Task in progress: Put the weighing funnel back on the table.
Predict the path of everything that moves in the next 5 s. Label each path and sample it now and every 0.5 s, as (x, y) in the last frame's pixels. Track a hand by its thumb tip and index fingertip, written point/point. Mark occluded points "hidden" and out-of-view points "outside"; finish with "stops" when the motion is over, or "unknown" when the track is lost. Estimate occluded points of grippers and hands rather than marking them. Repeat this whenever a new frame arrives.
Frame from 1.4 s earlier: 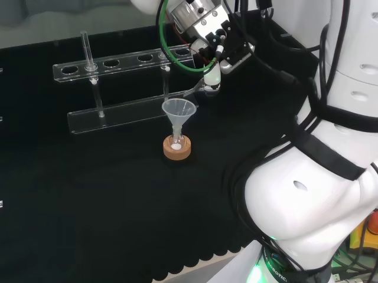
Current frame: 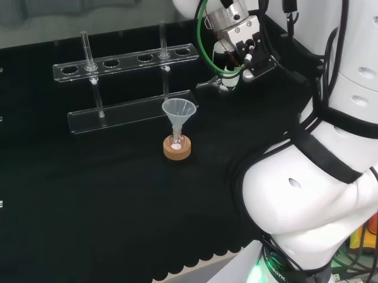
glass weighing funnel: (219, 82) (221, 88) (224, 95) (227, 101) (225, 105) (225, 108) (224, 108) (222, 107) (223, 108) stops
robot hand: (229, 87)/(224, 84) (231, 94)/(226, 90) (233, 101)/(228, 97) (234, 107)/(230, 102) (233, 110)/(229, 106) (232, 112)/(228, 109) (232, 112)/(227, 110) stops

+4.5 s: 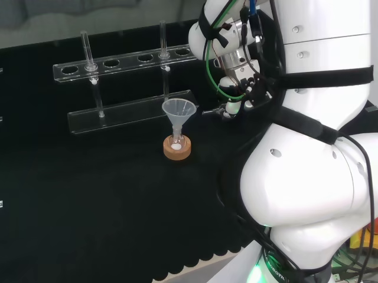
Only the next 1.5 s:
robot's hand: (229, 110) (230, 113) (230, 106) (228, 96)

